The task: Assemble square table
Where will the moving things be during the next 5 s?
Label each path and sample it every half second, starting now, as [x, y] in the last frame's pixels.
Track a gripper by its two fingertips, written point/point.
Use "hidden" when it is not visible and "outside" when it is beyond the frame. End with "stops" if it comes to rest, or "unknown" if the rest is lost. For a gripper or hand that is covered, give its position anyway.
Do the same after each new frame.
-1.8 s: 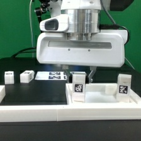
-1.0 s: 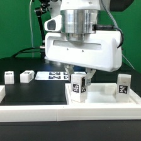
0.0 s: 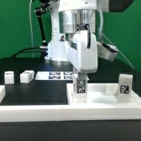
gripper: [79, 82]/[81, 85] [83, 83]/[80, 85] [87, 83]/[80, 86] [85, 82]/[80, 87] [81, 82]/[86, 87] [75, 82]/[92, 86] [71, 83]/[95, 86] [71, 83]/[91, 85] [76, 84]/[86, 85] [77, 83]/[85, 85] [80, 83]/[83, 85]

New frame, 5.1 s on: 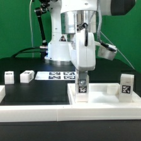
gripper: [81, 83]/[82, 85] [83, 83]/[81, 86] [87, 84]/[80, 86] [87, 84]/[80, 85] [88, 84]/[77, 87] [84, 84]/[81, 87] [76, 82]/[89, 86] [72, 82]/[92, 85] [70, 82]/[94, 85] [76, 83]/[87, 84] [77, 82]/[85, 84]

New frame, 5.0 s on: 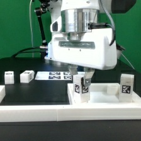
gripper: [77, 82]/[85, 84] [80, 82]/[83, 84] [82, 82]/[80, 85] [81, 82]/[79, 85] [77, 80]/[85, 86] [75, 80]/[88, 86] [90, 75]/[100, 79] [90, 76]/[98, 81] [91, 78]/[98, 84] [92, 79]/[99, 85] [92, 81]/[99, 87]

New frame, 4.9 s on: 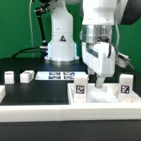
white table leg with markers: [81, 89] [81, 89] [81, 89] [81, 89] [81, 89] [81, 89] [83, 89] [88, 88] [95, 86] [102, 84] [107, 80]
white table leg with markers: [125, 89] [125, 89] [125, 89] [126, 89] [125, 88] [122, 86] [118, 84] [115, 81] [112, 78] [107, 74] [101, 71]
white square tabletop: [99, 98] [99, 98] [99, 98] [99, 98] [98, 98] [94, 97] [90, 95] [87, 94] [85, 92] [84, 90] [85, 88]
gripper: [92, 81]/[99, 87] [90, 82]/[96, 89] [87, 85]/[93, 93] [89, 89]/[89, 90] [88, 89]/[89, 90] [79, 88]/[80, 89] [72, 87]/[73, 88] [66, 87]/[67, 88] [61, 87]/[63, 88] [58, 87]/[61, 88] [59, 87]/[61, 88]

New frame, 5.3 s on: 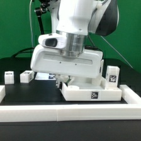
white table leg with markers: [112, 79] [108, 76] [102, 73] [91, 71] hidden hidden hidden hidden hidden [111, 76] [111, 76]
white table leg with markers: [98, 70] hidden hidden [51, 65] [52, 70] [53, 71] [63, 72] [73, 74] [76, 75] stops
white square tabletop: [86, 87] [82, 86] [76, 85] [67, 85] [69, 87] [71, 89] [84, 91] [96, 94] [100, 95] stops
gripper: [62, 89]/[64, 89] [60, 89]/[63, 89] [64, 90]/[66, 90] [62, 91]/[62, 90] [70, 92]/[70, 91] [75, 95]/[75, 94] [88, 95]/[88, 94] [105, 100]/[104, 99] [107, 100]/[105, 98] [99, 86]/[96, 80] [72, 69]/[75, 65]

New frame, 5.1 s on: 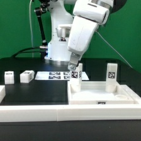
gripper: [72, 69]/[75, 66] [60, 71]/[71, 69] [34, 68]/[54, 68] [28, 68]/[52, 70] [20, 70]/[42, 72] [19, 70]/[41, 72] [18, 70]/[38, 71] [15, 70]/[35, 71] [13, 70]/[32, 72] [14, 72]/[33, 73] [14, 73]/[33, 74]

